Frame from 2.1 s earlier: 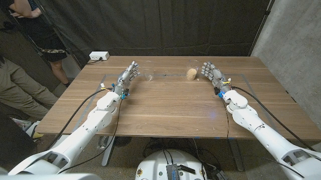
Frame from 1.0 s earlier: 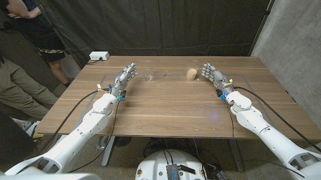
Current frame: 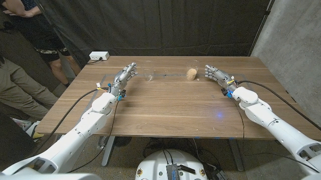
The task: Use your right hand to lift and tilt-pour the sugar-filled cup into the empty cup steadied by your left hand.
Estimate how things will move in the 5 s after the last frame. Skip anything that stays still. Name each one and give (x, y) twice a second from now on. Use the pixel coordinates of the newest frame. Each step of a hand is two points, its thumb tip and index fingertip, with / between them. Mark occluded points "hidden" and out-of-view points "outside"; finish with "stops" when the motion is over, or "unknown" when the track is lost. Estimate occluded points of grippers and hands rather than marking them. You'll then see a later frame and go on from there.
right robot hand: (206, 66)/(206, 66) (207, 66)/(208, 65) (207, 67)/(210, 64) (209, 68)/(212, 64) (211, 69)/(214, 66) (211, 70)/(214, 66) (208, 71)/(213, 66) (205, 71)/(210, 66) (203, 71)/(208, 66) (201, 69)/(206, 64) (198, 70)/(204, 64)

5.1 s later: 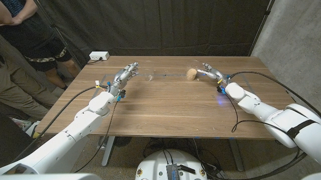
right robot hand: (198, 70)/(203, 64) (196, 70)/(201, 64) (194, 70)/(200, 64) (192, 69)/(197, 63) (190, 69)/(196, 62) (189, 68)/(194, 62) (187, 69)/(192, 63) (186, 70)/(192, 64) stops

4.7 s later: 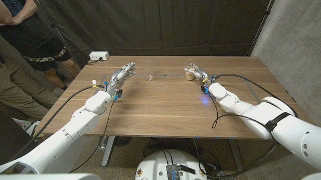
clear plastic cup with sugar: (191, 69) (191, 69) (191, 69) (192, 69) (192, 70) (193, 69) (194, 65) (195, 63) (196, 63) (199, 63) (201, 62)
right robot hand: (185, 69)/(190, 64) (185, 68)/(189, 65) (186, 68)/(189, 65) (187, 68)/(190, 65) (188, 69)/(191, 66) (188, 67)/(192, 64) (190, 64)/(194, 61) (192, 62)/(196, 59) (193, 62)/(197, 59) (196, 61)/(199, 58) (198, 61)/(202, 58)

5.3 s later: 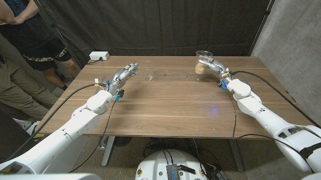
left robot hand: (138, 64)/(137, 64) (138, 64)/(137, 64) (138, 65)/(136, 63) (136, 65)/(133, 62) (133, 67)/(130, 64) (131, 69)/(127, 65) (129, 70)/(124, 65) (128, 71)/(121, 65) (127, 71)/(119, 65) (125, 69)/(118, 62) (126, 67)/(119, 62)

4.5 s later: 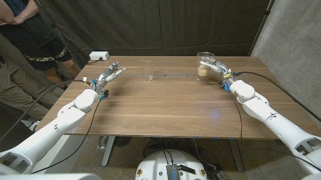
left robot hand: (125, 69)/(118, 62) (126, 67)/(119, 62) (127, 66)/(120, 60) (129, 66)/(122, 60) (131, 67)/(123, 62) (132, 69)/(125, 64) (134, 69)/(127, 64) (135, 69)/(129, 64) (139, 69)/(132, 64) (143, 71)/(137, 65) (146, 71)/(140, 65)

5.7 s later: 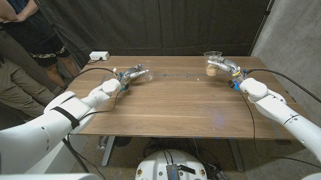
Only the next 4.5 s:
clear plastic cup with sugar: (212, 64) (214, 64) (216, 64) (217, 65) (217, 65) stops
empty clear plastic cup: (149, 71) (149, 71) (150, 71) (152, 71) (153, 71) (154, 71) stops
left robot hand: (149, 71)/(143, 65) (151, 70)/(145, 64) (154, 70)/(147, 64) (157, 70)/(150, 64) (159, 71)/(152, 65) (159, 72)/(152, 65) (157, 73)/(151, 66) (158, 73)/(151, 66) (159, 72)/(153, 66) (161, 71)/(155, 66)
right robot hand: (208, 61)/(212, 58) (209, 61)/(213, 58) (211, 62)/(214, 59) (212, 62)/(215, 59) stops

